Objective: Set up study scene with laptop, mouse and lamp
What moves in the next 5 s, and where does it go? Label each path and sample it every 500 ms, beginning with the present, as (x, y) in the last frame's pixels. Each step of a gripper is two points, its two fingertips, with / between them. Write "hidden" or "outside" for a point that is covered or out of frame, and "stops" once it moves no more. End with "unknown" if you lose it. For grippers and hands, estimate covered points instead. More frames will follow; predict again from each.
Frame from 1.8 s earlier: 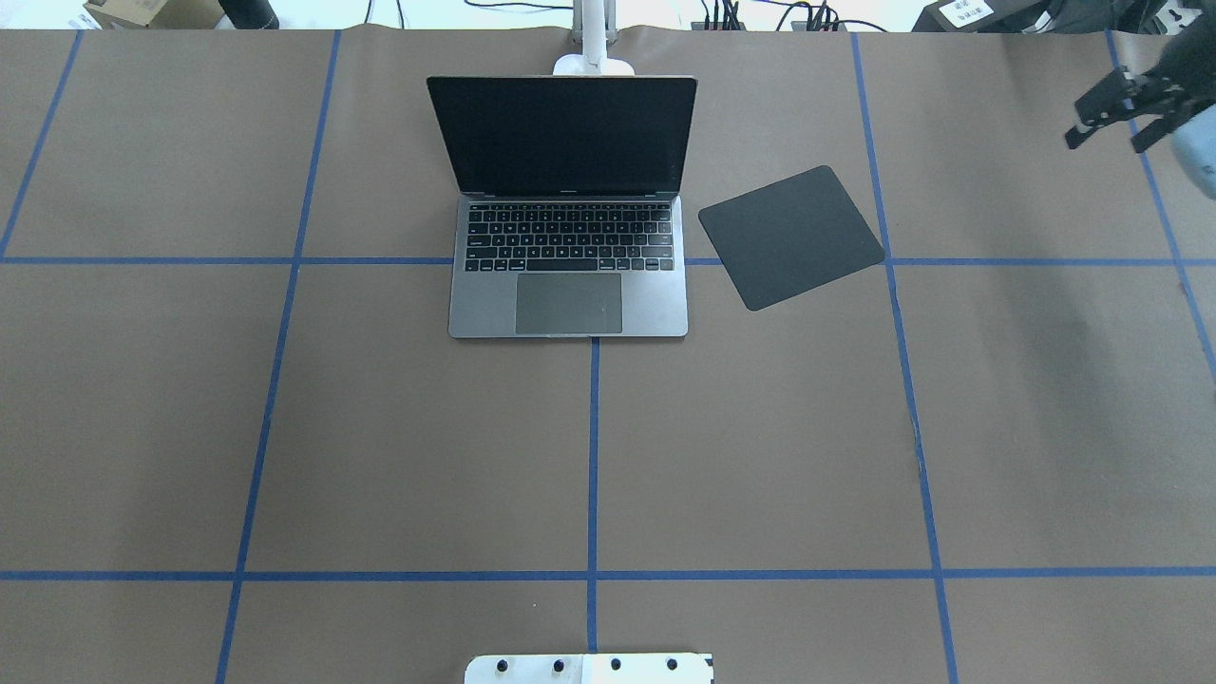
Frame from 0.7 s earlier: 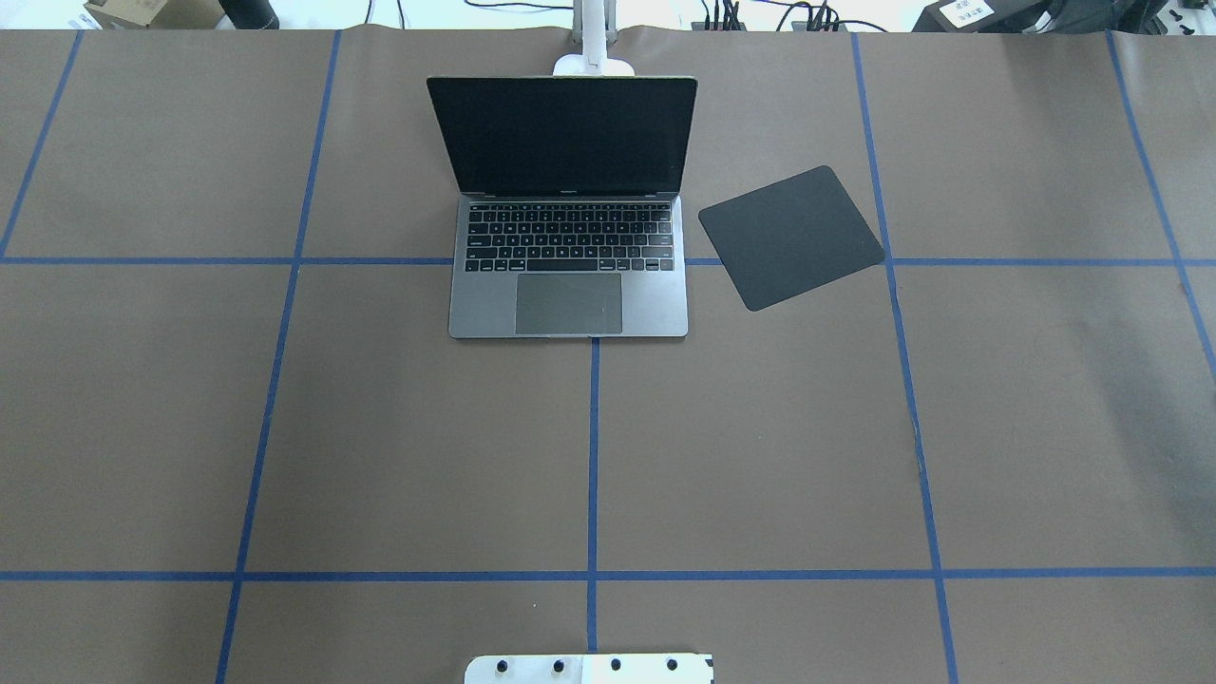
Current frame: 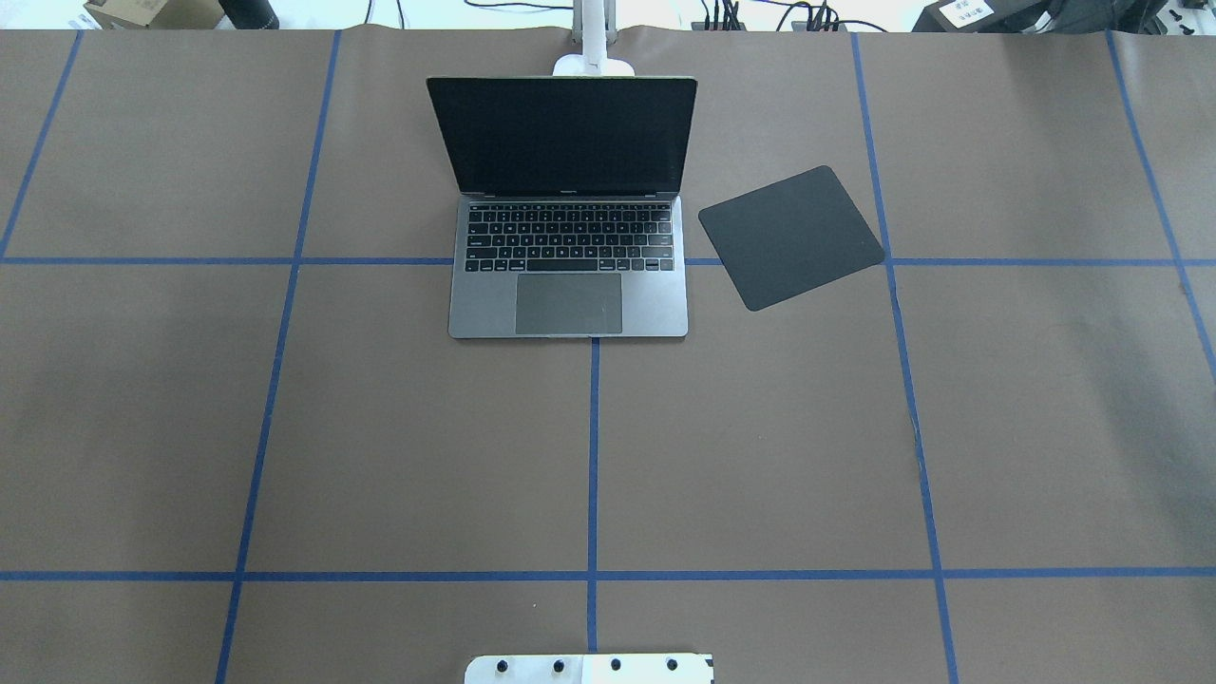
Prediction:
robot's right gripper: outside outside (1214, 215)/outside (1206, 220)/outside (1197, 225)/outside (1192, 226)/outside stops

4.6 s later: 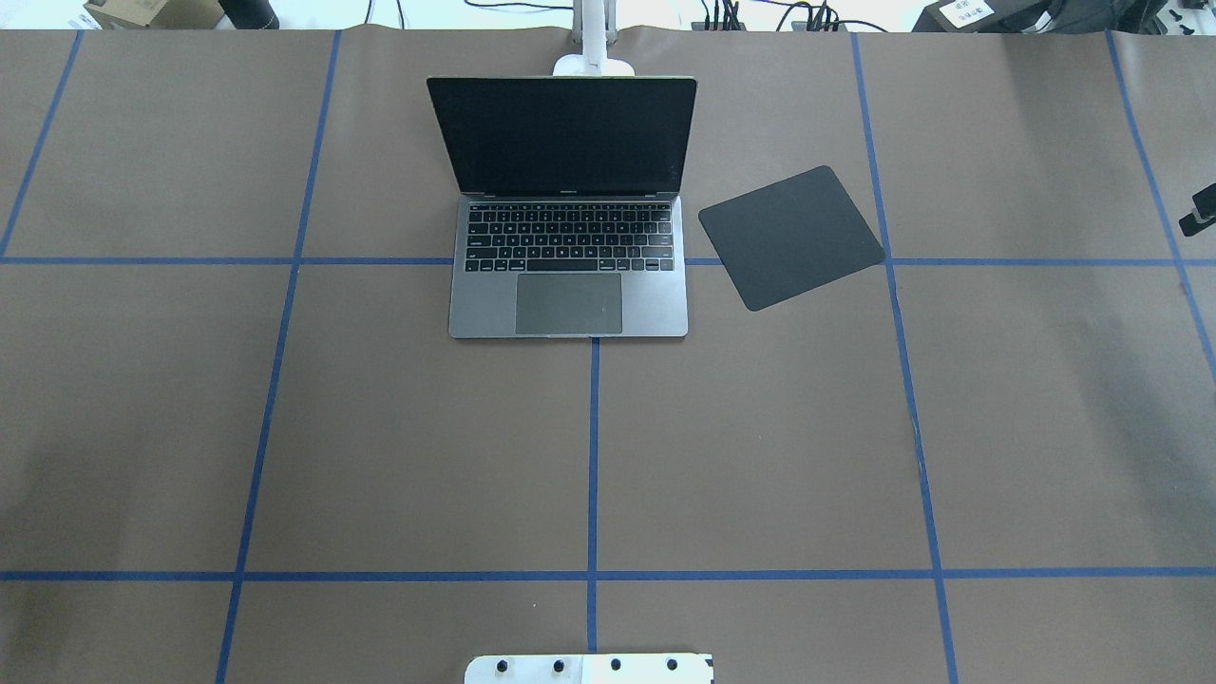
white computer mouse: hidden hidden hidden hidden hidden (287, 439) (435, 389) (591, 337) (729, 288) (742, 270) (755, 252)
robot's left gripper: outside outside outside (42, 507)/(66, 533) (152, 457)/(181, 479) (295, 394)/(334, 410) (472, 356)/(518, 362) (642, 314)/(689, 314) (707, 272)/(751, 270) (732, 247)/(775, 244) (746, 223)/(790, 218)
robot's right gripper: (1188, 231)/outside (1181, 230)/outside (1175, 229)/outside (1171, 230)/outside (1162, 228)/outside (1157, 224)/outside (1151, 227)/outside (1142, 225)/(1210, 224) (1135, 216)/(1202, 216) (1133, 215)/(1200, 216) (1125, 212)/(1192, 213)

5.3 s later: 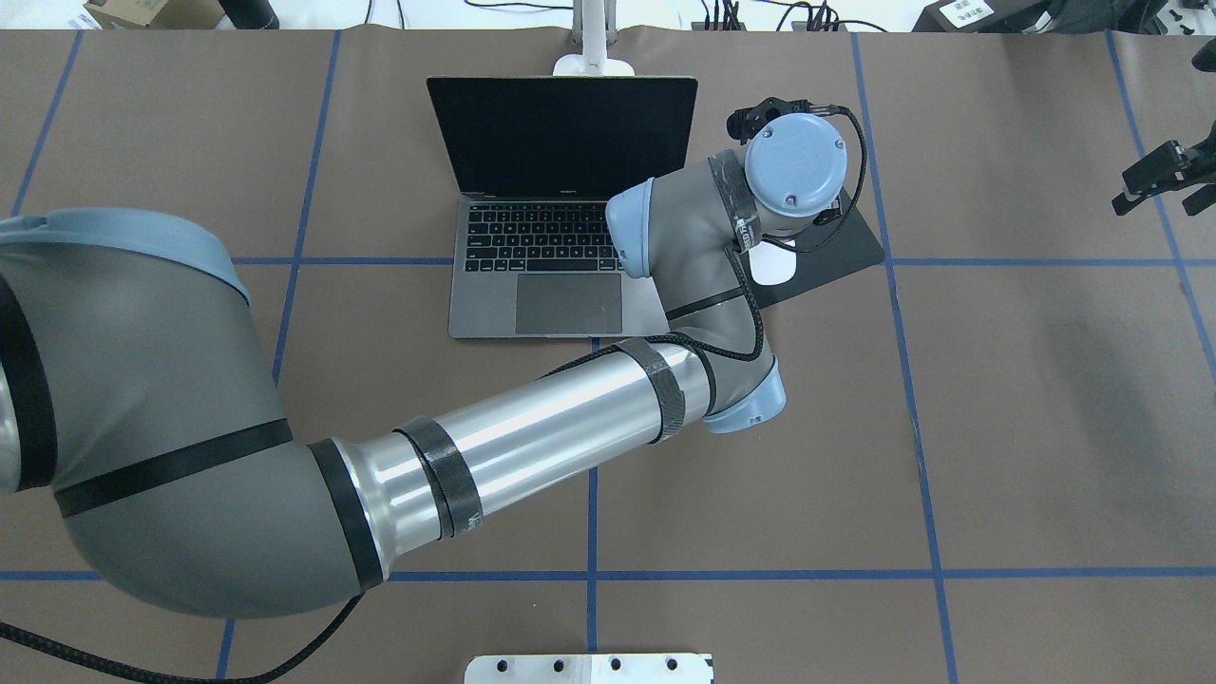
robot's left gripper: (748, 224)/(792, 220) (749, 224)/(794, 219) (745, 222)/(815, 213) (778, 208)/(853, 195) (681, 186)/(756, 177) (457, 158)/(522, 161) (176, 133)/(234, 146) outside/(38, 180) outside outside outside
robot's right gripper: (1121, 209)/(1188, 210) (1121, 209)/(1188, 210) (1121, 209)/(1188, 210) (1118, 204)/(1185, 205) (1115, 199)/(1182, 199) (1115, 196)/(1182, 196) (1109, 186)/(1176, 185) (1118, 189)/(1186, 187) (1149, 219)/outside (1166, 233)/outside (1191, 240)/outside

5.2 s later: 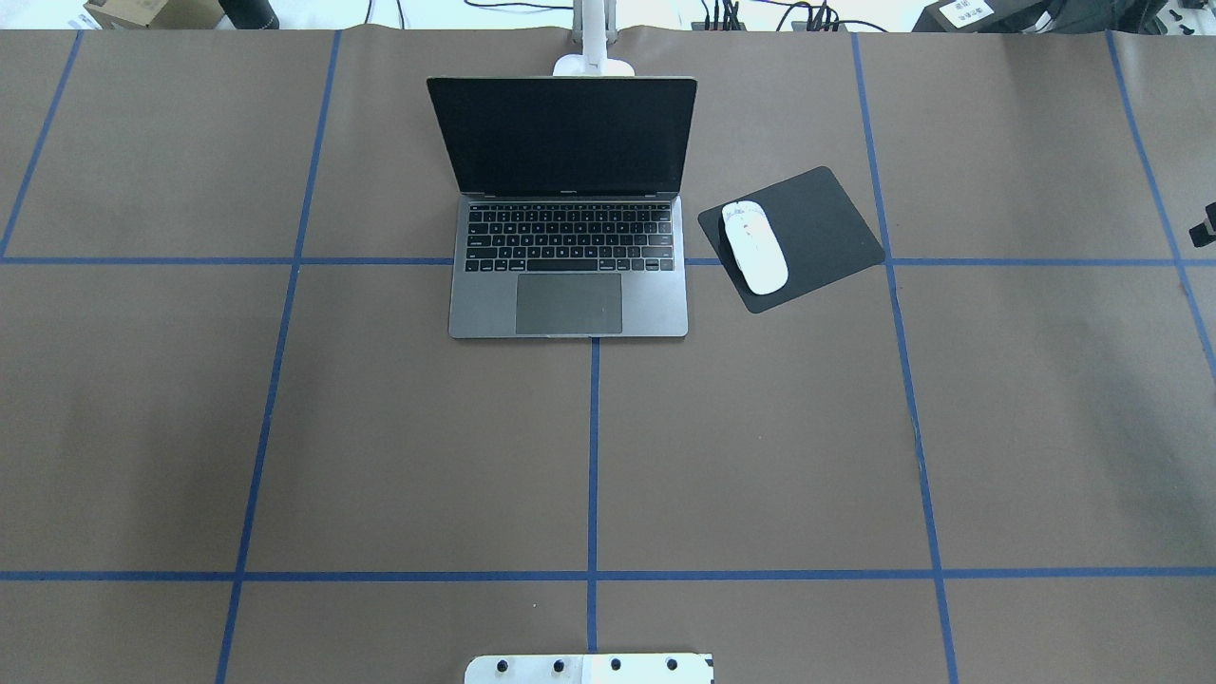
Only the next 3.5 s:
robot's right gripper: (1197, 241)/outside (1208, 242)/outside outside stops

